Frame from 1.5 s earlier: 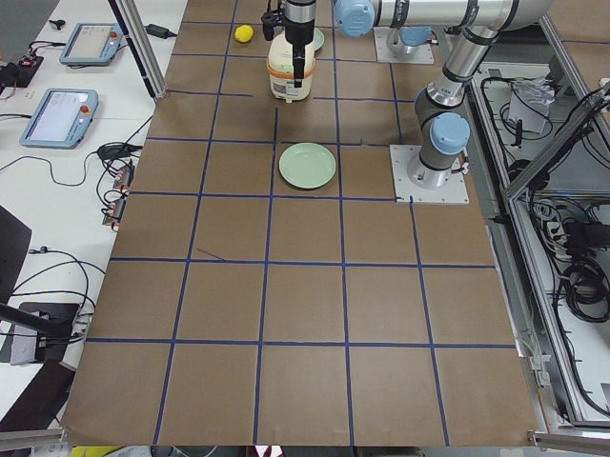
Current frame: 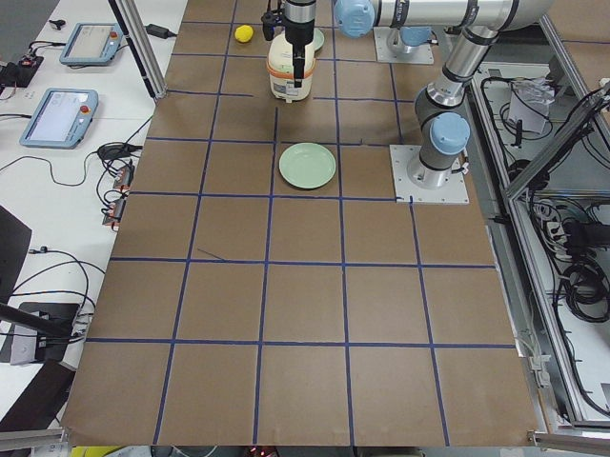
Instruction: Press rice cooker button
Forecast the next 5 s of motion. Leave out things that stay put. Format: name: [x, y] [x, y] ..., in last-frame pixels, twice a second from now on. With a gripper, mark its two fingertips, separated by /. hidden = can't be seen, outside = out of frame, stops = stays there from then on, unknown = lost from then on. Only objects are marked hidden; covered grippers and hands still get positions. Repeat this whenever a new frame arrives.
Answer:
left gripper: [295, 19]/[295, 16] [294, 22]/[294, 20] [293, 24]/[293, 22] [293, 26]/[293, 24] [293, 28]/[293, 27] [293, 32]/[293, 31] [293, 36]/[293, 35] [293, 41]/[293, 40] [293, 44]/[293, 44] stops

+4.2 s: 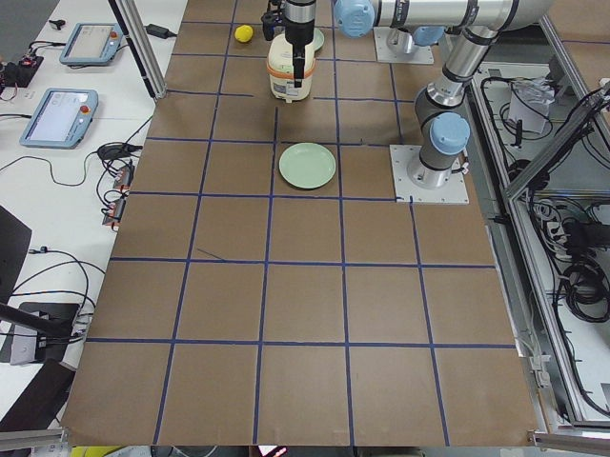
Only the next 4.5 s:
left gripper: [293, 46]/[293, 45] [293, 46]/[293, 45] [293, 46]/[293, 45] [293, 36]/[293, 35] [294, 26]/[294, 25] [295, 20]/[295, 19] stops

